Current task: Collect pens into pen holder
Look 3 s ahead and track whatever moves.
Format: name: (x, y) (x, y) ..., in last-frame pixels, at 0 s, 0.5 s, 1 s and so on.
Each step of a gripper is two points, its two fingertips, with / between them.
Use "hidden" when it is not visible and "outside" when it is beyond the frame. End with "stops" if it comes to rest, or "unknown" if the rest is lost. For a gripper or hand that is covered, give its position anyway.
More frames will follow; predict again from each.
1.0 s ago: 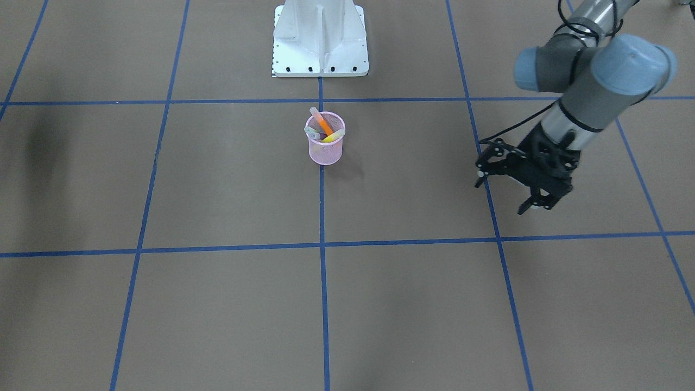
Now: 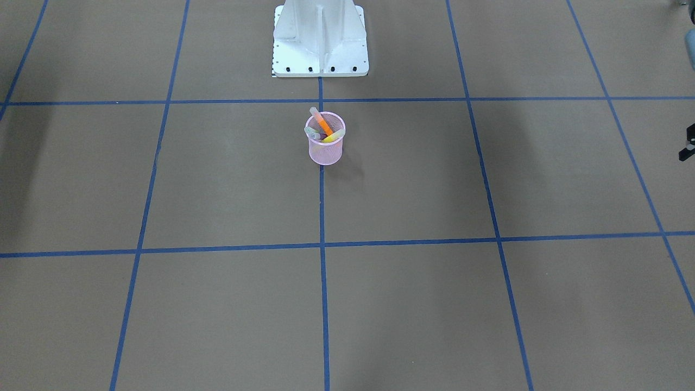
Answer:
robot's left gripper: outside/(680, 159) outside outside outside stops

